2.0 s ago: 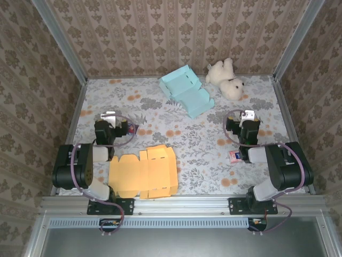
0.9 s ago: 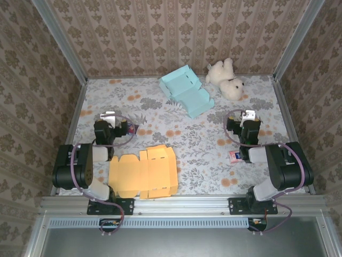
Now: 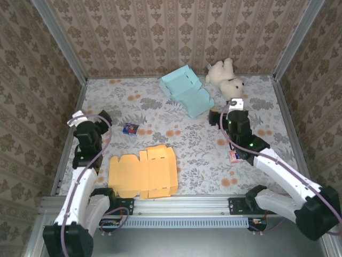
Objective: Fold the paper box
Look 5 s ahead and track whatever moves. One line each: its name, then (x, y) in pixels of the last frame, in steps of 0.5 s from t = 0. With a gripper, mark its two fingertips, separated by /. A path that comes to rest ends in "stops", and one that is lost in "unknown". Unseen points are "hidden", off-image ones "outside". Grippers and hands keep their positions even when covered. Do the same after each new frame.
orange paper box: (143, 173) (143, 173) (143, 173) (146, 171) (156, 163) (166, 153) (166, 153) (166, 153) (166, 153) (167, 153) (174, 158)
robot's left gripper: (84, 125)/(101, 113) (104, 141)/(121, 132) (98, 146)/(115, 136) (97, 149)/(114, 138) (100, 148)/(117, 138) (118, 136)/(136, 131) (163, 119)/(176, 129) (177, 121)/(183, 132) (181, 127)/(183, 132) (182, 129)/(183, 131) (183, 131)/(183, 131)
robot's right gripper: (215, 110)/(236, 110) (173, 153)/(191, 143) (148, 176)/(163, 164) (152, 178)/(166, 167) (169, 159)/(185, 150) (175, 142)/(192, 134) (204, 142)/(224, 139) (211, 147)/(231, 143) stops

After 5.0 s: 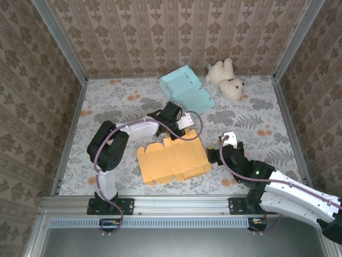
orange paper box: (174, 158) (174, 158) (180, 143) (182, 140) (183, 142) (184, 144) (185, 145) stops
robot's left gripper: (183, 131)/(183, 131) (183, 130)/(183, 130) (164, 114)/(164, 114) (156, 120)/(156, 120) (158, 122)/(158, 122) (158, 122)/(158, 122) (161, 124)/(161, 124) stops
robot's right gripper: (211, 147)/(230, 143) (211, 147)/(230, 143) (211, 147)/(230, 143) (206, 150)/(222, 144) (191, 123)/(200, 113) (198, 123)/(202, 114) (198, 123)/(200, 116) (200, 127)/(202, 121) (202, 124)/(204, 117) (203, 125)/(205, 119) (202, 127)/(203, 123)

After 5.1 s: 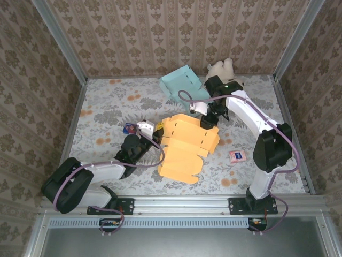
robot's left gripper: (162, 124)/(163, 124) (162, 125)/(162, 125) (150, 122)/(153, 123) (161, 127)/(161, 127) (175, 127)/(175, 127) (168, 121)/(168, 121) (168, 116)/(168, 116) (179, 116)/(179, 116) (184, 119)/(184, 119) (189, 116)/(189, 116) (180, 117)/(180, 117)

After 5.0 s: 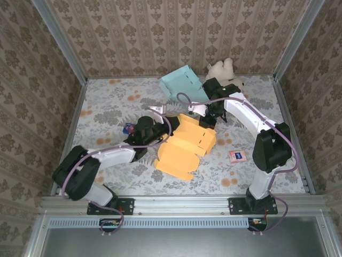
robot's left gripper: (180, 117)/(180, 117) (171, 135)/(171, 135) (169, 136)/(169, 137) (162, 131)/(162, 131) (163, 132)/(165, 132) (166, 131)/(169, 132) (160, 131)/(164, 131) (168, 131)/(170, 131) (175, 134)/(179, 134) (173, 135)/(179, 134) (159, 129)/(169, 132)

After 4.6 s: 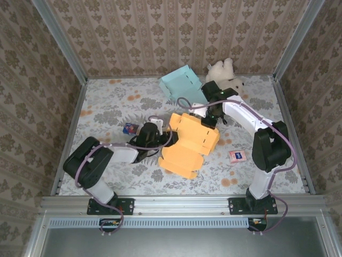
robot's left gripper: (171, 135)/(178, 135) (154, 130)/(164, 132) (139, 135)/(150, 136) (144, 137)/(154, 139) (148, 141)/(158, 144) (150, 141)/(158, 145) (153, 143)/(159, 146) (154, 143)/(161, 145) (155, 142)/(162, 145) (161, 143)/(166, 145) (165, 143)/(169, 145)
robot's right gripper: (204, 124)/(204, 124) (199, 120)/(199, 120) (192, 122)/(192, 122) (190, 127)/(190, 127) stops

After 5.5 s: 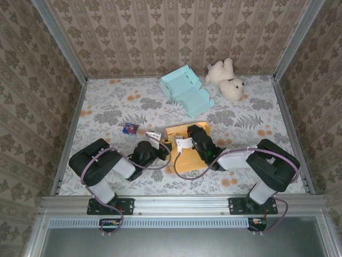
orange paper box: (188, 147) (188, 147) (188, 146) (187, 145) (185, 145) (184, 145) (182, 146) stops
robot's left gripper: (167, 141)/(171, 142) (167, 138)/(172, 139) (166, 136)/(171, 137) (166, 133)/(169, 134) (165, 131)/(166, 131) (165, 130)/(166, 131) (164, 131)/(165, 132) stops
robot's right gripper: (190, 127)/(190, 127) (190, 127)/(190, 127) (191, 127)/(191, 127) (191, 127)/(191, 126) (190, 127)/(190, 126) (189, 131)/(189, 127) (195, 129)/(198, 123) (207, 121)/(215, 118) (203, 127)/(211, 127) (191, 132)/(199, 132) (189, 133)/(198, 133)

